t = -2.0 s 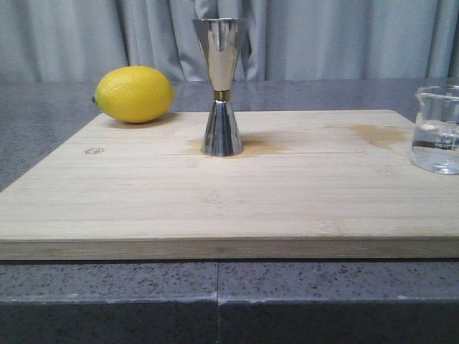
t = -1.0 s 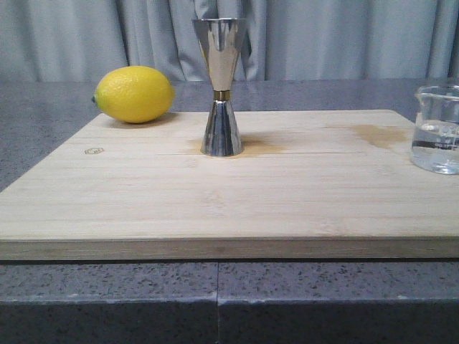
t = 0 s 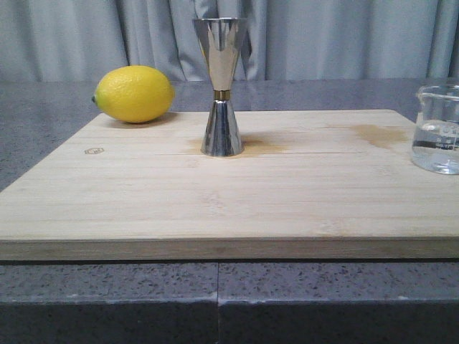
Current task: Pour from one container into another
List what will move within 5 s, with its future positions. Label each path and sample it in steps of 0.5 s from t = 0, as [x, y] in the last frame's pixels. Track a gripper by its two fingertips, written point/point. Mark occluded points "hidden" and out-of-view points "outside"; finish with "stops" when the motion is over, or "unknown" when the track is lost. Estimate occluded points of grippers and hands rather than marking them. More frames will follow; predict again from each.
robot's left gripper: outside outside outside outside outside outside outside outside [38, 36]/[47, 16] [67, 31]/[70, 21] [101, 40]/[106, 41]

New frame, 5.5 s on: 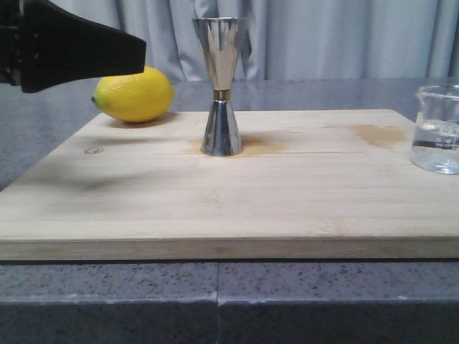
steel double-cone jigger: [221, 87] [221, 87] [221, 87] [221, 87] [221, 87] [221, 87] [221, 87] [224, 82] [227, 69] [229, 60] [230, 55]
robot's left gripper: [128, 46]/[136, 54] [174, 100]/[182, 112] [216, 97]/[226, 110] [233, 87]/[244, 100] [238, 95]/[250, 108] [241, 98]/[246, 104] [242, 99]/[245, 103] [243, 96]/[246, 99] [247, 72]/[250, 74] [250, 56]/[253, 57] [250, 57]/[253, 58]

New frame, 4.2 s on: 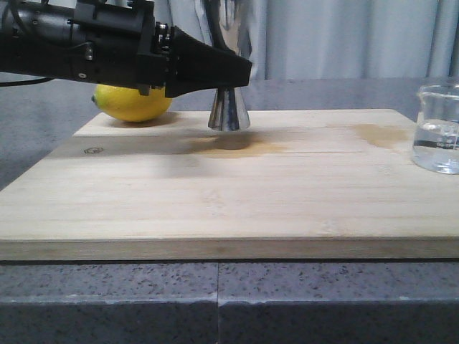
steel double-cone jigger: [228, 62] [229, 58] [230, 54] [231, 49] stops
small clear glass beaker: [440, 130] [440, 130] [440, 130] [440, 130] [440, 130] [440, 130] [440, 130] [440, 130] [437, 130] [435, 130] [428, 115]
robot's left gripper: [247, 71]/[251, 73] [250, 57]/[253, 58] stops
robot's right gripper: outside outside outside outside outside [450, 75]/outside [413, 107]/outside [396, 136]/[454, 128] [401, 133]/[442, 126] [402, 133]/[439, 126] [397, 120]/[433, 114]

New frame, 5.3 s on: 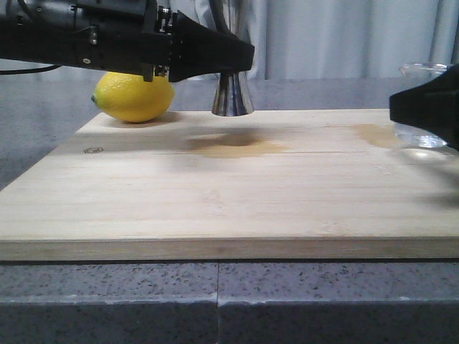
small clear glass beaker: [425, 105] [390, 36] [358, 1] hidden hidden hidden hidden hidden hidden hidden hidden
robot's right gripper: [394, 108]/[430, 103] [367, 32]/[401, 23] outside outside outside outside outside outside outside outside outside

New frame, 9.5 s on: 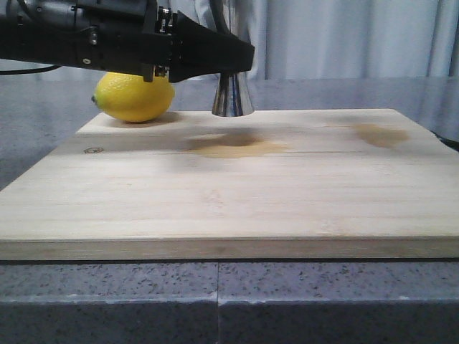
small clear glass beaker: hidden hidden [395, 37] [392, 62] [390, 86] [388, 106] stops
robot's right gripper: outside outside [366, 43]/[399, 37] [351, 93]/[382, 86] [357, 103]/[387, 96] [359, 112]/[389, 104] [357, 114]/[393, 105] [360, 79]/[407, 68] outside outside outside

